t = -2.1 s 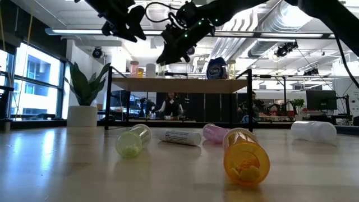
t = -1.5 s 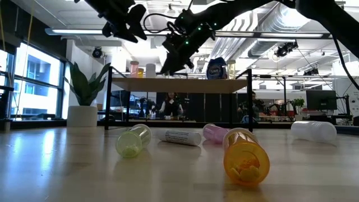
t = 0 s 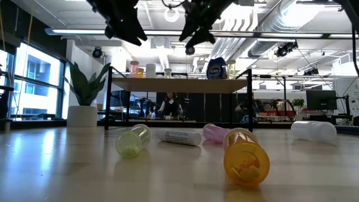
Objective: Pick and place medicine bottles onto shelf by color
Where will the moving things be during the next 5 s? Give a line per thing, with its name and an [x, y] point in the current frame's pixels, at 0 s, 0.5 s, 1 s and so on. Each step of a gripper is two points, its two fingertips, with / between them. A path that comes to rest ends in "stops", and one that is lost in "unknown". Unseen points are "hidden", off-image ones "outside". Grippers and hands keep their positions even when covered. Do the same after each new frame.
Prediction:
pink-purple pill bottle: [217, 134] [217, 134] [217, 134] [217, 134] [217, 134] [217, 134] [217, 134] [219, 134] [218, 125] [196, 90] [178, 63]
robot's left gripper: [141, 45]/[146, 41] [138, 33]/[142, 26] [132, 36]/[135, 30] [132, 36]/[135, 30] [129, 39]/[132, 34] [119, 46]/[122, 40] [106, 51]/[109, 45] stops
robot's right gripper: [180, 40]/[186, 47] [196, 25]/[200, 33] [217, 34]/[224, 43] [211, 34]/[224, 45] [194, 69]/[212, 80] [199, 108]/[219, 114] [201, 134]/[221, 137] [206, 136]/[218, 138] [206, 128]/[216, 131] [187, 82]/[195, 85] [170, 53]/[177, 55]

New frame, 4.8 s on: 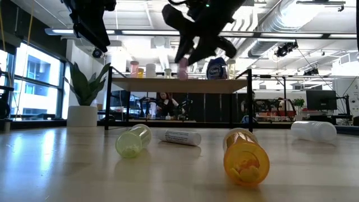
pink-purple pill bottle: [183, 69] [172, 53] [164, 53] [149, 56] [149, 65] [152, 67] [154, 69] stops
robot's left gripper: [106, 52]/[109, 47] [107, 52]/[110, 47] [110, 51]/[113, 46] [108, 52]/[111, 47] [107, 52]/[110, 47] [108, 52]/[110, 47] [108, 52]/[110, 47] [108, 52]/[110, 47] [106, 53]/[109, 48] [100, 55]/[101, 49] [90, 51]/[89, 42]
robot's right gripper: [176, 62]/[183, 65] [168, 44]/[173, 46] [158, 48]/[163, 49] [144, 47]/[149, 47] [145, 56]/[150, 56] [147, 61]/[152, 61] [148, 63]/[155, 62] [148, 56]/[157, 56] [150, 33]/[159, 36] [150, 7]/[159, 19] [195, 17]/[205, 27]

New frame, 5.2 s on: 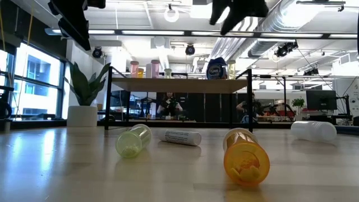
robot's left gripper: [89, 51]/[88, 41] [89, 51]/[88, 41] [89, 51]/[88, 41] [89, 51]/[88, 41] [88, 51]/[88, 41] [88, 51]/[88, 41] [87, 56]/[88, 46] stops
robot's right gripper: [214, 26]/[223, 35] [285, 41]/[292, 47] outside outside outside outside outside outside outside outside outside

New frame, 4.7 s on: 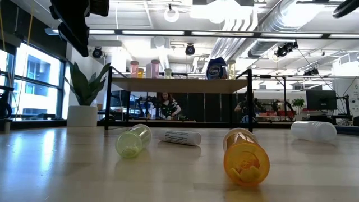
orange pill bottle: hidden hidden [347, 61] [238, 32] [200, 21] [200, 29] [206, 41] [211, 53] [215, 63] [215, 66] [215, 67]
robot's left gripper: [87, 57]/[86, 47] [87, 57]/[86, 48] [87, 57]/[85, 47] [93, 57]/[87, 50] [98, 57]/[92, 54] [98, 58]/[94, 55] [100, 58]/[98, 53] [105, 56]/[106, 50] stops
robot's right gripper: outside outside outside [232, 19]/[243, 33] [198, 7]/[207, 19] [201, 18]/[208, 26] [209, 28]/[214, 35] [215, 48]/[218, 53] [220, 60]/[222, 63] stops

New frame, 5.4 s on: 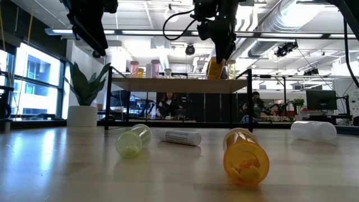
robot's right gripper: [219, 64]/[222, 68] [217, 64]/[219, 68] [214, 66]/[216, 68] [213, 65]/[216, 68] [207, 51]/[211, 55] [211, 27]/[215, 34] [238, 15]/[247, 24] [263, 31]/[278, 41] [286, 69]/[309, 77] [293, 105]/[318, 114] [307, 136]/[334, 140]

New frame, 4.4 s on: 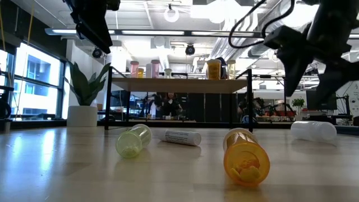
plain white pill bottle: [314, 131] [315, 131] [305, 120] [274, 82] [236, 27] hidden hidden hidden hidden hidden hidden
robot's left gripper: [109, 54]/[111, 48] [109, 54]/[111, 48] [110, 54]/[111, 48] [105, 51]/[101, 40] [117, 19]/outside outside outside outside outside outside outside
robot's right gripper: [289, 99]/[314, 109] [306, 132]/[334, 137] [315, 139]/[330, 141] [271, 85]/[282, 92] [231, 20]/[237, 34] outside outside outside outside outside outside

